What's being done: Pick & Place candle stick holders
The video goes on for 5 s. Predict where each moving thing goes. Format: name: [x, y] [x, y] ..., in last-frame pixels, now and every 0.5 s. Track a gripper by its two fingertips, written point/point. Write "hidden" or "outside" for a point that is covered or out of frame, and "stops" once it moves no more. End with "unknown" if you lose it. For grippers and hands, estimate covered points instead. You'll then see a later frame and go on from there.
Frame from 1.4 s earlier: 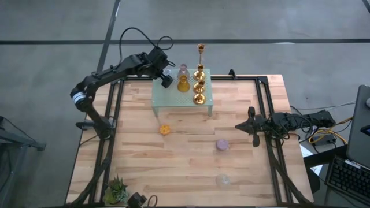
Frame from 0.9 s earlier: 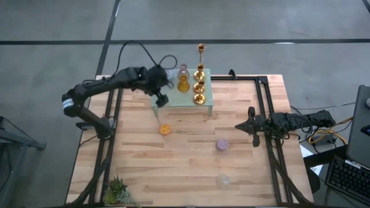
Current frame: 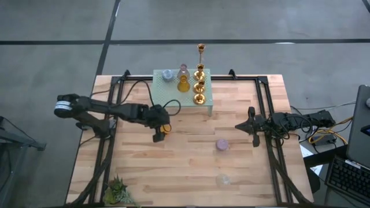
orange candle holder: [165, 129] [165, 130] [165, 131] [166, 129] [167, 117] [169, 105] [169, 96] [169, 89] [169, 84] stops
robot's left gripper: [167, 119]/[168, 133] [167, 121]/[169, 135] [167, 123]/[168, 136] [167, 125]/[169, 135] [172, 127]/[173, 137] [171, 109]/[172, 121] [164, 83]/[169, 93] [166, 81]/[172, 90] [165, 80]/[171, 90] [165, 79]/[172, 89] [161, 77]/[168, 88]

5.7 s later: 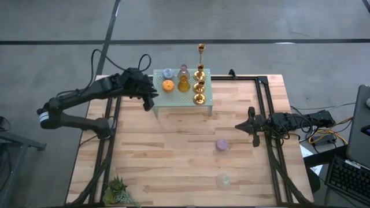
robot's left gripper: [156, 90]/[158, 93] [151, 101]/[151, 101] [146, 112]/[146, 112] [143, 117]/[143, 118] [146, 119]/[146, 119] stops

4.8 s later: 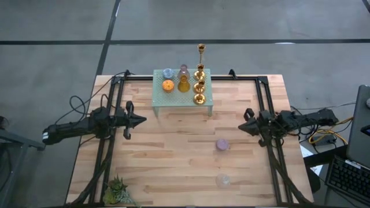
clear glass candle holder: [223, 181] [223, 181] [223, 181] [223, 181] [223, 181] [223, 181] [223, 181] [223, 181] [221, 175] [212, 161] [195, 137]
robot's right gripper: [238, 127]/[238, 127] [234, 141]/[234, 141] [224, 148]/[224, 148] [228, 155]/[228, 148] [233, 171]/[234, 160] [228, 187]/[228, 176] [224, 185]/[225, 177] [222, 182]/[222, 177] [219, 178]/[219, 173] [208, 165]/[209, 159] [191, 137]/[193, 132]

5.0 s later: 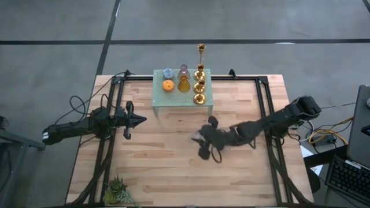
clear glass candle holder: [196, 138] [185, 123] [183, 113] [182, 106] hidden hidden hidden hidden hidden hidden hidden
robot's right gripper: [192, 139]/[194, 134] [184, 120]/[187, 116] [181, 107]/[185, 104] [181, 99]/[185, 96] [180, 98]/[184, 95] [179, 95]/[184, 92] stops

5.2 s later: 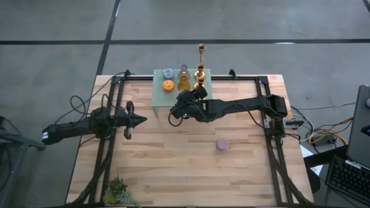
robot's right gripper: [178, 96]/[186, 91] [177, 99]/[185, 92] [177, 101]/[186, 94] [179, 104]/[186, 97] [181, 104]/[188, 97] [183, 100]/[189, 94] [183, 99]/[190, 93] [179, 117]/[184, 110] [192, 133]/[192, 133] [215, 147]/[215, 147] [222, 152]/[224, 146]

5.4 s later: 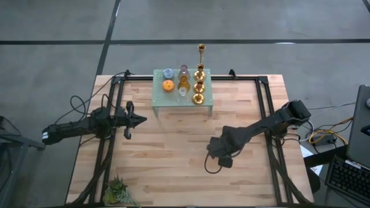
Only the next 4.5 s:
robot's right gripper: [223, 153]/[224, 143] [222, 145]/[224, 136] [220, 151]/[223, 139] [219, 152]/[222, 140] [217, 153]/[219, 143] [198, 155]/[199, 144] [184, 148]/[184, 137] [178, 148]/[177, 137] stops

